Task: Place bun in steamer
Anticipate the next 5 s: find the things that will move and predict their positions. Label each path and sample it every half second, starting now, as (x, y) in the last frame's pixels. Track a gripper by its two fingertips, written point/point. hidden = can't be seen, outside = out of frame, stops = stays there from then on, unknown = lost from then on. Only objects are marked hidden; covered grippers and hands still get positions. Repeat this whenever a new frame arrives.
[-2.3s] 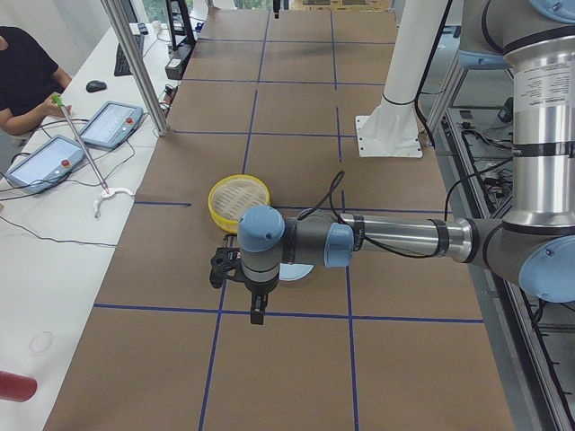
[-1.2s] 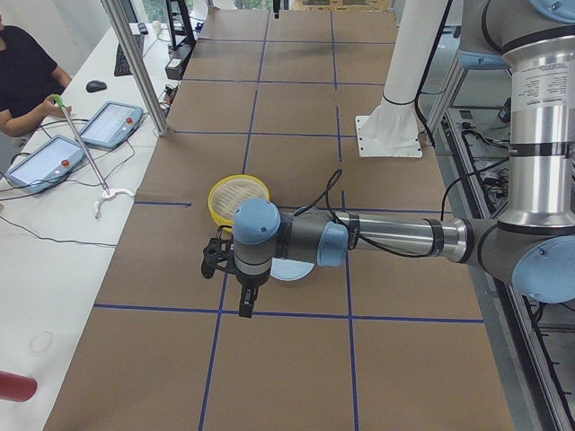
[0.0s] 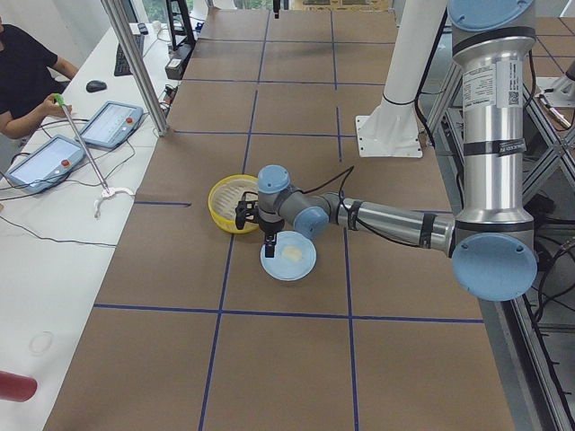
pale white bun: (292, 254) (292, 254) (292, 254) (292, 254) (292, 254) (292, 253) (292, 247) (286, 235) (262, 204) (244, 181) (239, 180)
robot's left gripper: (269, 256)/(272, 233) (284, 260)/(286, 237) (286, 268)/(288, 245) (287, 270)/(289, 247) (290, 268)/(292, 246) (294, 262)/(295, 252) (295, 255)/(295, 253) (295, 242)/(295, 241) (271, 215)/(272, 213) (244, 182)/(245, 179) (239, 186)/(240, 182)

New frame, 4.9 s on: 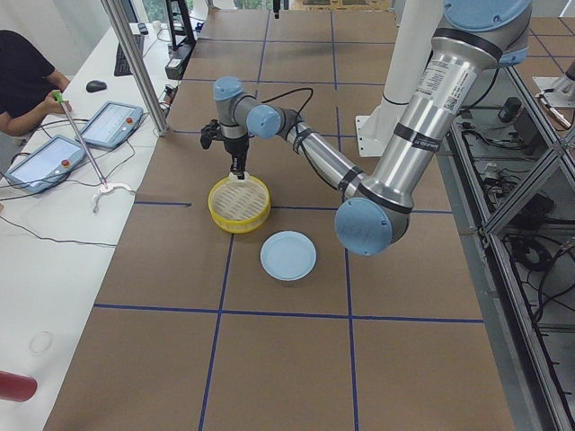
pale white bun: (238, 177) (240, 188) (241, 195) (242, 198) stops
robot's left gripper: (239, 183)/(241, 179) (243, 196)/(244, 192) (244, 204)/(246, 198) (242, 207)/(247, 192) (233, 195)/(240, 178) (209, 203)/(218, 183) (210, 279)/(223, 252) (229, 319)/(239, 287) (241, 330)/(249, 298) (249, 330)/(254, 297) (251, 330)/(256, 297)

